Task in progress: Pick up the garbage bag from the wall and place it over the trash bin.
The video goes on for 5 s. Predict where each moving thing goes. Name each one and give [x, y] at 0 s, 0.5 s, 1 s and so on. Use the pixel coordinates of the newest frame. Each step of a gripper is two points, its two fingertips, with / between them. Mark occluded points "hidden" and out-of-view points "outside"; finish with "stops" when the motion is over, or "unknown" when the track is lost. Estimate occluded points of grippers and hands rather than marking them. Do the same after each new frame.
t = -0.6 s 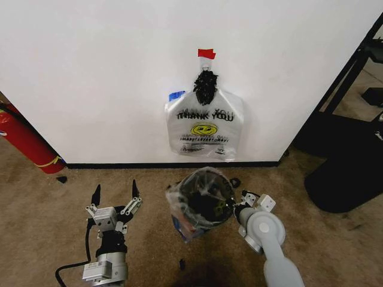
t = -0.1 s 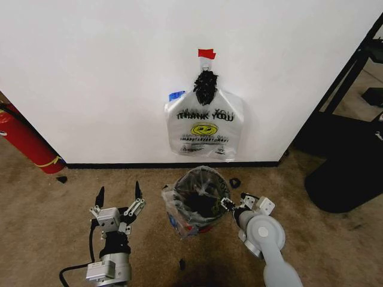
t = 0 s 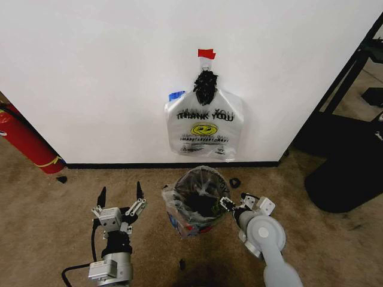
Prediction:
robot's left gripper: [106, 188]/[137, 183] [107, 190]/[138, 184] [107, 191]/[138, 185] [110, 187]/[142, 183] [110, 190]/[142, 187] [110, 189]/[142, 187] [112, 191]/[144, 189] [113, 192]/[145, 189] [111, 190]/[143, 187] stops
robot's right gripper: [233, 209]/[221, 199] [234, 209]/[218, 196] [244, 191]/[225, 185] [287, 186]/[256, 184] [305, 191]/[268, 189] [302, 194]/[267, 191] [300, 196]/[265, 193] [298, 198]/[264, 195] [296, 198]/[262, 195] [295, 199]/[261, 196] [293, 196]/[258, 195]

